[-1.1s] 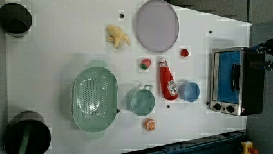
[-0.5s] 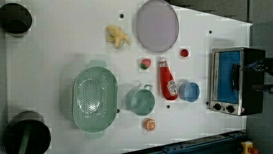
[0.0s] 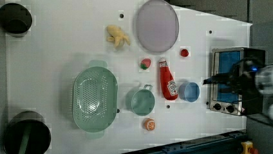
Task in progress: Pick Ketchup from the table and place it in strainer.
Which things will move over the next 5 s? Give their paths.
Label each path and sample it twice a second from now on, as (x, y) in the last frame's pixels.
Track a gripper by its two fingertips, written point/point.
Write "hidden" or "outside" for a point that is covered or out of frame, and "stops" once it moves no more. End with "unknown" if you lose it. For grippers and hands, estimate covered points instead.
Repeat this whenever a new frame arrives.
red ketchup bottle: (168, 81) (168, 81) (168, 81) (168, 81) (170, 82) (184, 84) (201, 80) (184, 82) (148, 90) (112, 99) (91, 104)
black robot gripper: (203, 82)/(220, 91) (185, 84)/(199, 88) (171, 87)/(182, 87) (165, 87)/(174, 87) (166, 87)/(173, 87) (180, 89)/(188, 89) (196, 87)/(205, 90) (181, 89)/(190, 93) (149, 96)/(157, 98) (117, 103)/(124, 104) (108, 97)/(115, 98)

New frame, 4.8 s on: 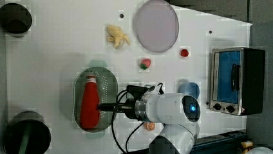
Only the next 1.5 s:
red ketchup bottle: (90, 104) (93, 103) stops
black robot gripper: (97, 107)/(104, 108) (124, 81)/(133, 84) (175, 59)/(184, 69) (225, 48)/(229, 68)

